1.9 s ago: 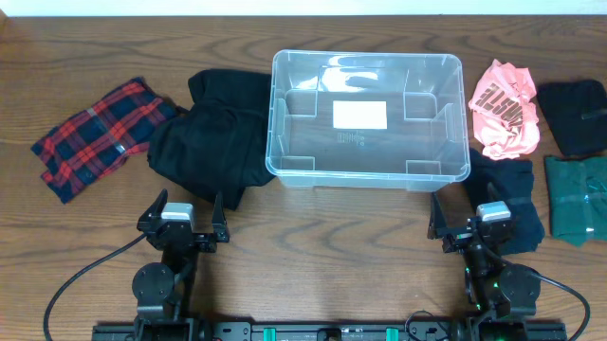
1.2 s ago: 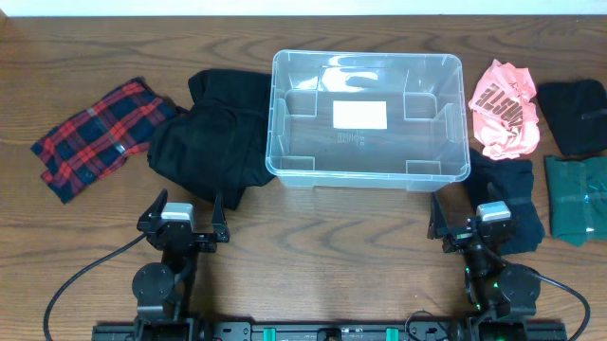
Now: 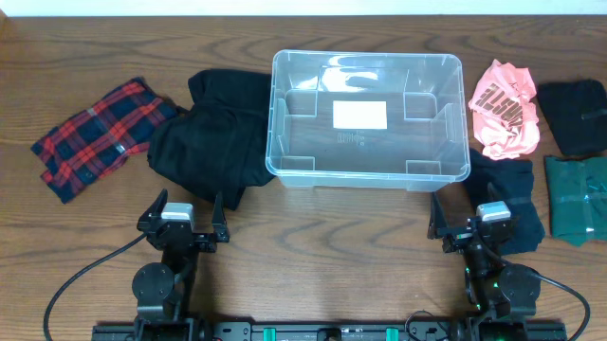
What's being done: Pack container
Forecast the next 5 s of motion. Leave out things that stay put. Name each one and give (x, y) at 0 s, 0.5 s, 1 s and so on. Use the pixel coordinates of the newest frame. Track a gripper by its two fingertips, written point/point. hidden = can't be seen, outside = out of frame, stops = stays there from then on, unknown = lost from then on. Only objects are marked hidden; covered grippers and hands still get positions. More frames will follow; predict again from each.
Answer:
robot's right gripper: (433, 194)/(485, 185) (433, 194)/(485, 185) (433, 194)/(485, 185) (460, 179)/(519, 174) (491, 137)/(556, 142) (506, 84)/(572, 89) (554, 80)/outside (541, 98)/(588, 113) (541, 101)/(591, 111) (532, 107)/(573, 109) (521, 110)/(564, 111)

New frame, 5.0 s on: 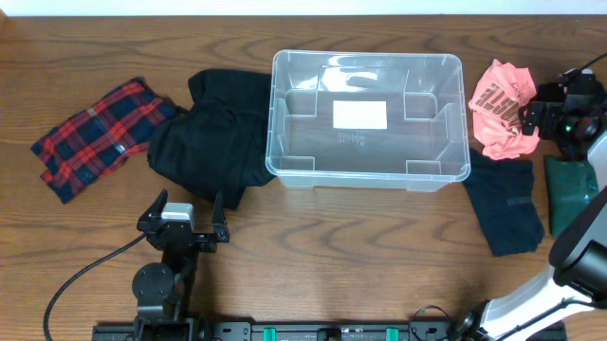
pink printed garment: (504, 110) (504, 110) (504, 110) (504, 110) (509, 109) (532, 69) (435, 51) (319, 80) (313, 86) (308, 94) (306, 102)
robot's right gripper: (521, 110)/(564, 111) (514, 107)/(554, 113) (503, 103)/(539, 116) (497, 112)/(531, 125) (512, 115)/(517, 117) (554, 56)/(558, 56) (419, 39)/(422, 39) (317, 82)/(320, 82) (310, 87)/(313, 88) (305, 100)/(308, 101) (302, 107)/(304, 108)

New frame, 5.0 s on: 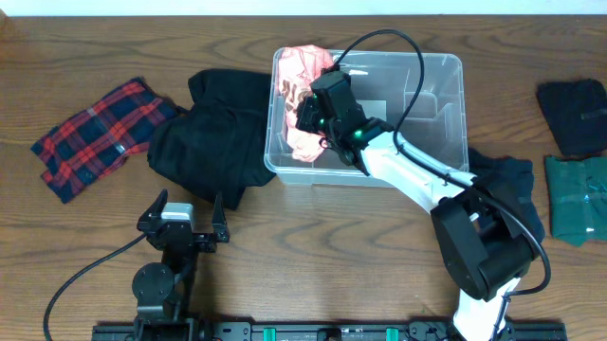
pink printed garment: (306, 102) (305, 108) (308, 115) stops
robot's right gripper: (302, 107)/(304, 108) (300, 110)/(303, 111) (287, 103)/(324, 105) (297, 95)/(315, 89) (301, 99)/(316, 94) (298, 88)/(319, 81) (441, 94)/(471, 94) (518, 158)/(518, 158) (495, 179)/(495, 179) (484, 193)/(484, 193) (485, 180)/(485, 180)

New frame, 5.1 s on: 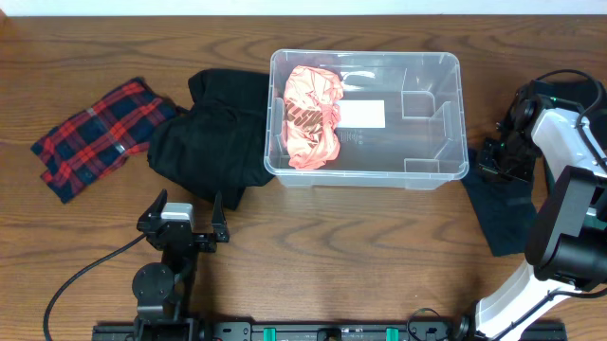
folded navy garment: (504, 200) (504, 200) (504, 200) (499, 176) (499, 176) (499, 176) (499, 176) (499, 176) (499, 176) (501, 176) (550, 114)
robot's right gripper: (485, 179)/(485, 179) (483, 193)/(483, 193) (480, 193)/(480, 193) (482, 145)/(482, 145) (502, 145)/(510, 148) (540, 168)/(565, 189) (504, 177)/(540, 204) (496, 174)/(531, 198) (497, 182)/(519, 198) (506, 186)/(509, 188) (552, 113)/(555, 114)

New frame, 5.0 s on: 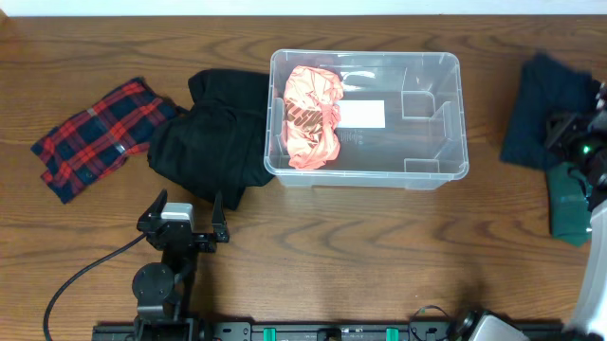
folded navy garment: (550, 114) (434, 82) (355, 121) (342, 146) (339, 150) stops
robot's right gripper: (552, 113)/(555, 114) (438, 93)/(441, 92) (371, 126)/(373, 123) (357, 149)/(358, 146) (353, 156)/(353, 153) (351, 156)/(352, 153) (350, 155)/(351, 152) (348, 162)/(353, 144) (343, 135)/(355, 111) (377, 99)/(396, 90) (547, 121)/(547, 121)

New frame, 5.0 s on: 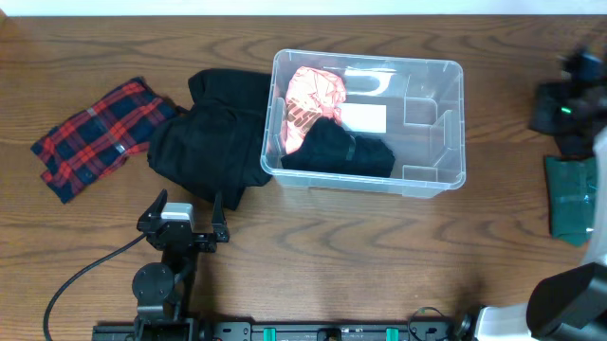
folded green garment: (580, 199) (580, 199) (580, 199) (580, 199) (580, 199) (580, 199) (578, 199) (563, 200) (544, 190) stops
robot's right gripper: (547, 121)/(547, 121) outside (605, 160)/(605, 160) (588, 106)/(588, 106) (580, 114)/(580, 114) (605, 130)/(605, 130) outside (597, 216)/(597, 216) (573, 205)/(573, 205) (595, 181)/(597, 185) (569, 166)/(590, 193)

